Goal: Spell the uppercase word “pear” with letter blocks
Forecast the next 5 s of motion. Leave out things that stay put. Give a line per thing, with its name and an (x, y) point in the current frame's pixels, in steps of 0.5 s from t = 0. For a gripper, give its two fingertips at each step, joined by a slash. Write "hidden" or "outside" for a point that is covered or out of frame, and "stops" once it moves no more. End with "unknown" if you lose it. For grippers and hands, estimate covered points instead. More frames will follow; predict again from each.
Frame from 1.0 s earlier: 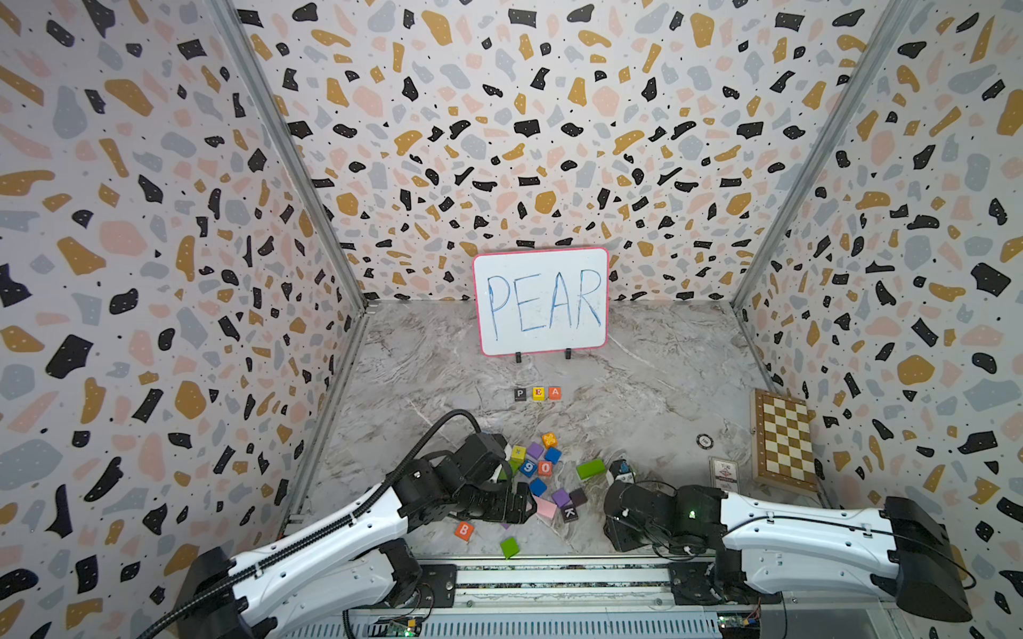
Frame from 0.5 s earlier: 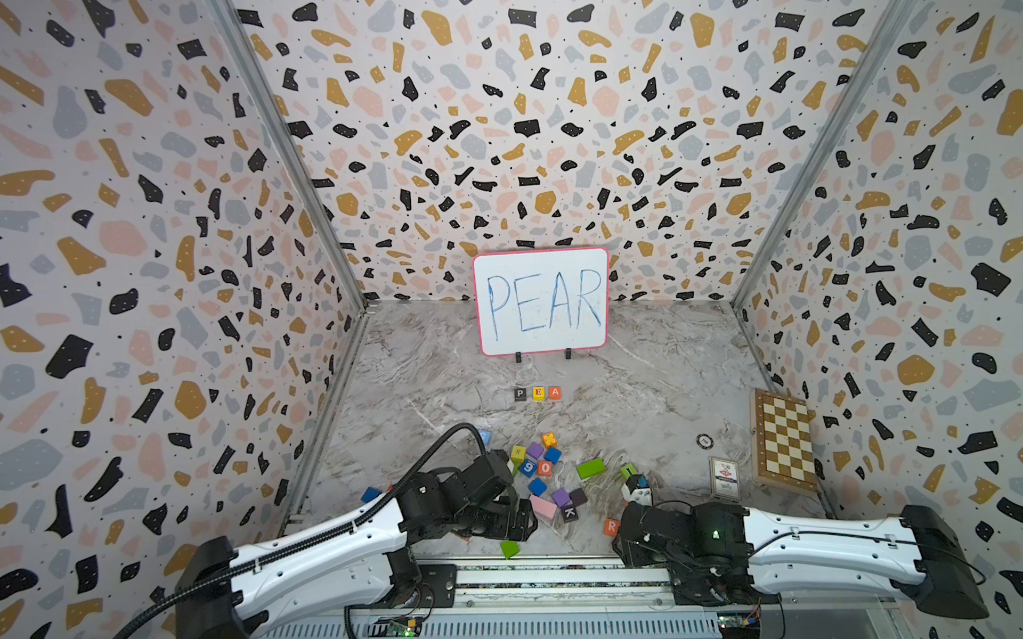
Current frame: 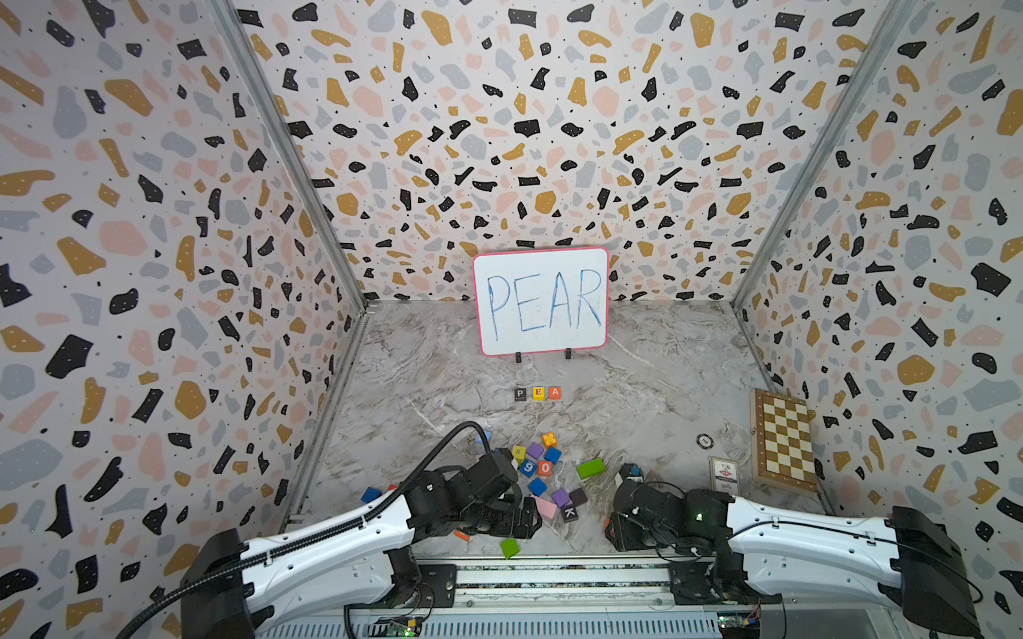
left gripper: (540, 527)/(537, 506) (544, 526)/(541, 505) (546, 526)/(542, 505) (548, 526)/(545, 505) (548, 526)/(545, 505) (548, 526)/(545, 505) (544, 516)/(541, 495) (538, 469)/(532, 450) (534, 430)/(526, 411) (532, 423)/(524, 404) (529, 422)/(521, 403)
right gripper: (611, 540)/(607, 524) (607, 536)/(604, 524) (606, 535)/(603, 523) (606, 532)/(603, 521) (600, 533)/(596, 522) (598, 534)/(593, 522) (600, 518)/(596, 507) (595, 451)/(592, 440) (575, 412)/(572, 401) (566, 399)/(564, 388) (566, 395)/(577, 391)

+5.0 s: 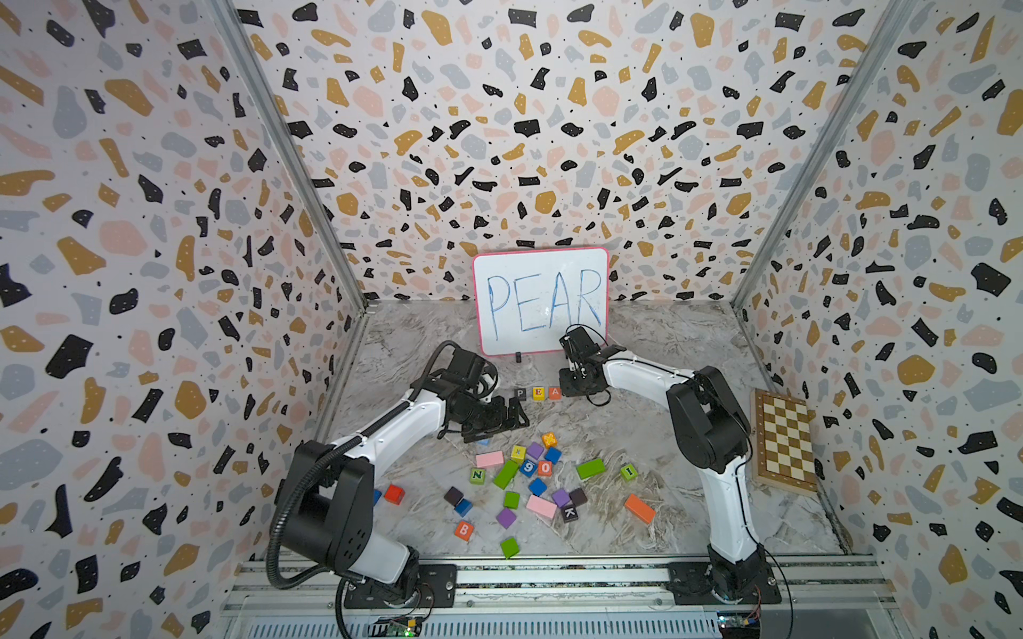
left gripper: (529, 422)/(521, 403) (529, 424)/(521, 404) (529, 425)/(521, 406) (529, 425)/(521, 406) (529, 425)/(521, 406) (529, 425)/(521, 406) (529, 425)/(521, 406) (481, 415)/(481, 398) (459, 411)/(459, 387) (452, 419)/(450, 399) (451, 418)/(449, 399)
right gripper: (566, 395)/(577, 391) (566, 395)/(578, 392) (566, 395)/(579, 393) (564, 395)/(580, 393) (563, 393)/(582, 392) (563, 392)/(582, 390) (561, 387)/(580, 385) (620, 382)/(623, 364) (667, 425)/(667, 401) (661, 426)/(658, 401) (660, 422)/(658, 395)

